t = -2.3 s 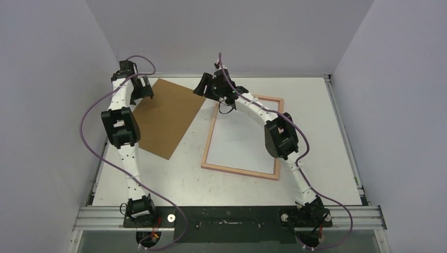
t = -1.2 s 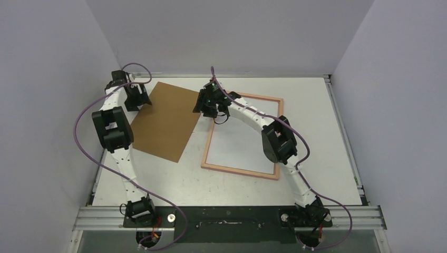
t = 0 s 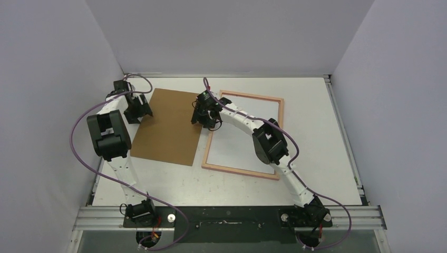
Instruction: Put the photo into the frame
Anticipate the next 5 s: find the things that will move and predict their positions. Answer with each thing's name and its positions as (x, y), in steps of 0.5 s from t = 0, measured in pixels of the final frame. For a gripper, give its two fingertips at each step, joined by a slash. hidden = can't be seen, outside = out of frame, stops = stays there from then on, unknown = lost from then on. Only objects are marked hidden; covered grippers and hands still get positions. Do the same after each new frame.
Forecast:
brown backing board: (171, 124) (170, 124) (170, 124) (174, 126) (185, 130) (198, 135) (201, 136) (201, 136) (197, 129) (195, 127) (192, 125)
robot's left gripper: (140, 123)/(152, 116) (140, 124)/(152, 117) (138, 124)/(150, 118) (144, 127)/(156, 121) (160, 131)/(172, 125) (166, 133)/(178, 126) (168, 134)/(179, 128) (168, 135)/(179, 128) (167, 135)/(176, 130) stops
robot's right gripper: (193, 123)/(204, 127) (191, 119)/(200, 124) (188, 117)/(198, 123) (191, 115)/(201, 121) (210, 129)/(221, 134) (217, 130)/(229, 136) (223, 131)/(233, 137) (221, 130)/(229, 136) (218, 115)/(221, 118) (216, 115)/(218, 117) (214, 113)/(215, 113)

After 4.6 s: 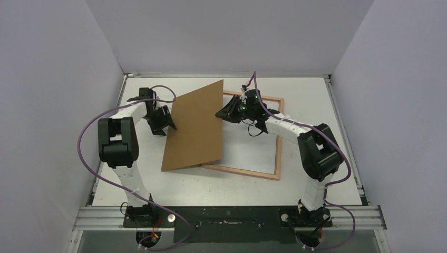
brown backing board: (195, 127) (191, 125) (188, 122) (185, 117) (186, 108) (186, 105) (184, 105) (183, 105) (181, 105) (177, 102) (172, 98)
robot's left gripper: (167, 134)/(176, 129) (162, 132)/(173, 126) (166, 101)/(183, 102) (173, 118)/(190, 125) (179, 113)/(194, 128) (183, 117)/(195, 133) (184, 115)/(191, 124) (186, 112)/(192, 121) (187, 110)/(189, 112) (185, 101)/(186, 103) (170, 86)/(172, 87)
robot's right gripper: (216, 115)/(217, 116) (212, 112)/(213, 113) (204, 107)/(206, 108) (203, 102)/(205, 104) (205, 90)/(206, 92) (202, 93)/(203, 94) (202, 93)/(202, 95) (201, 94)/(202, 96) (202, 95)/(203, 97) (196, 81)/(202, 96) (210, 60)/(217, 69)

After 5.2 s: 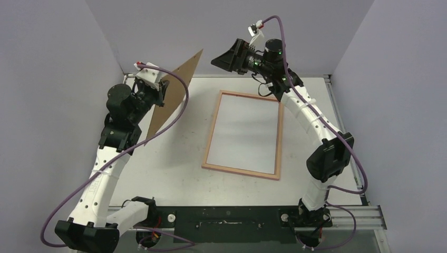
brown backing board: (171, 97) (176, 102) (175, 109) (180, 111) (190, 114) (199, 111) (204, 111) (210, 105) (226, 81) (257, 95) (274, 102)
robot's left gripper: (167, 79)/(169, 80) (165, 76)/(167, 76) (168, 75)/(170, 76) (171, 76)/(173, 77) (180, 80)/(181, 82) (187, 77)/(188, 79) (192, 78)/(192, 80) (177, 61)/(193, 81) (159, 55)/(182, 68) (168, 87)/(188, 91) (193, 123)/(208, 124)
robot's right gripper: (212, 62)/(221, 64) (215, 72)/(226, 64) (216, 68)/(226, 60) (205, 82)/(212, 70) (214, 90)/(217, 74) (223, 96)/(224, 84) (226, 99)/(226, 95) (228, 89)/(228, 87) (245, 62)/(245, 61) (274, 73)/(275, 74) (292, 82)/(294, 83)

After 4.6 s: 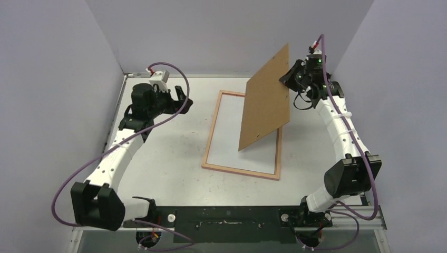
brown backing board: (265, 99) (276, 102) (275, 106) (270, 106) (252, 107) (236, 108) (234, 113) (233, 117) (232, 118) (231, 120) (230, 122)
wooden picture frame: (245, 133) (245, 133) (245, 133) (245, 133) (238, 133) (231, 133) stops
robot's left gripper: (173, 99)/(192, 101) (198, 126)/(211, 125) (209, 129)/(215, 129) (210, 131)/(213, 131) (199, 138)/(202, 137) (187, 135)/(196, 128) (188, 133)/(193, 127) (190, 131)/(193, 127) (193, 132)/(195, 130) stops
robot's right gripper: (281, 79)/(283, 80) (293, 83)/(294, 85) (292, 88)/(294, 89) (287, 89)/(289, 91) (274, 88)/(275, 89) (255, 89)/(256, 90) (251, 93)/(252, 94) (250, 99)/(251, 100) (249, 101)/(250, 102) (249, 103)/(250, 104) (248, 105)/(249, 106)

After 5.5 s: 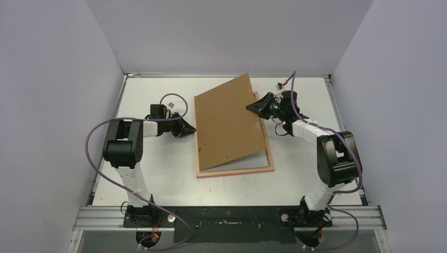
brown backing board: (228, 122) (229, 122) (229, 123) (229, 123) (229, 124) (229, 124) (230, 124) (231, 126) (231, 128) stops
robot's right gripper: (246, 107)/(247, 108) (248, 107)/(249, 108) (248, 110)/(249, 110) (249, 110)/(250, 111) (251, 112)/(252, 113) (249, 111)/(250, 112) (249, 112)/(250, 113) (249, 115)/(252, 118) (250, 118)/(257, 122) (250, 121)/(257, 125) (253, 117)/(264, 121)

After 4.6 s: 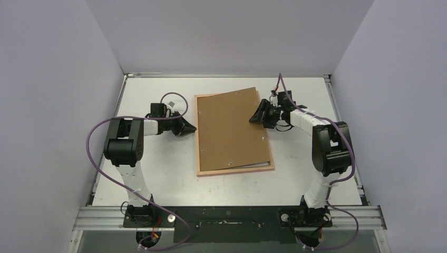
robot's right gripper: (250, 121)/(257, 125) (253, 117)/(265, 121) (259, 120)/(271, 123) (257, 128)/(269, 131) (257, 132)/(267, 134) (260, 136)/(275, 137) (259, 145)/(270, 146) (260, 146)/(268, 147) stops

